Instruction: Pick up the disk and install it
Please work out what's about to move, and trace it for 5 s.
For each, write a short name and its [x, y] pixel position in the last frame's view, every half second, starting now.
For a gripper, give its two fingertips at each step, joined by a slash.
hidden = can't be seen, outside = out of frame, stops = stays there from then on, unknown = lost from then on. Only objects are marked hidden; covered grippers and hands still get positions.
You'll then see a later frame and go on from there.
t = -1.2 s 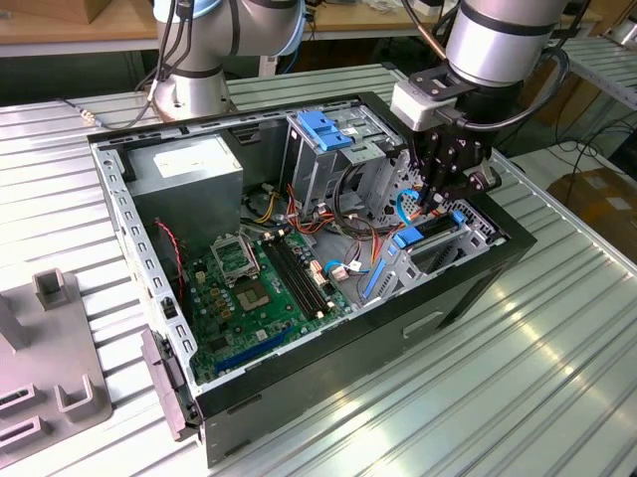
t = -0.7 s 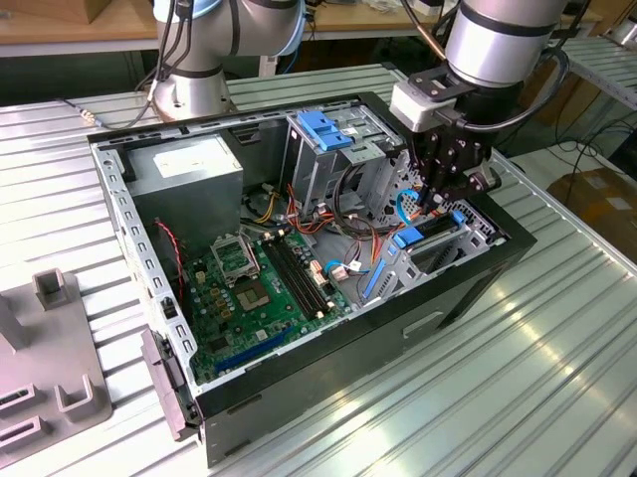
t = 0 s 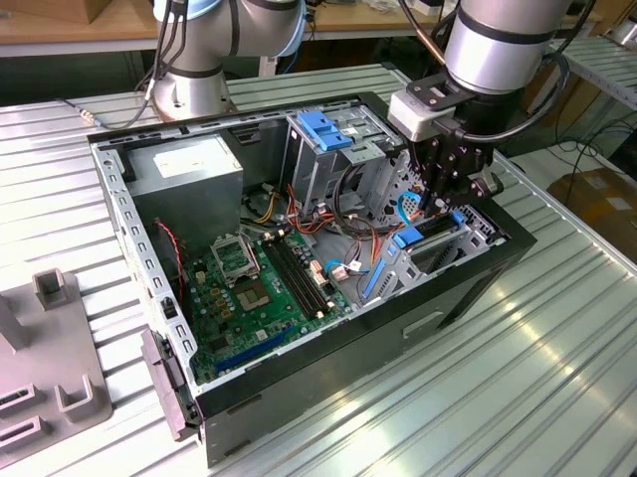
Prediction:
SATA cable connector: [429, 214] [430, 218] [431, 221] [431, 221] stops
gripper: [430, 206]/[433, 209] [432, 208]/[435, 212] [432, 211]/[435, 215] [432, 212]/[435, 215] [432, 212]/[435, 216] [432, 213]/[435, 217] [431, 214]/[434, 218] [431, 214]/[434, 218] [430, 218]/[433, 221] [429, 218]/[433, 222] [431, 211]/[438, 218]

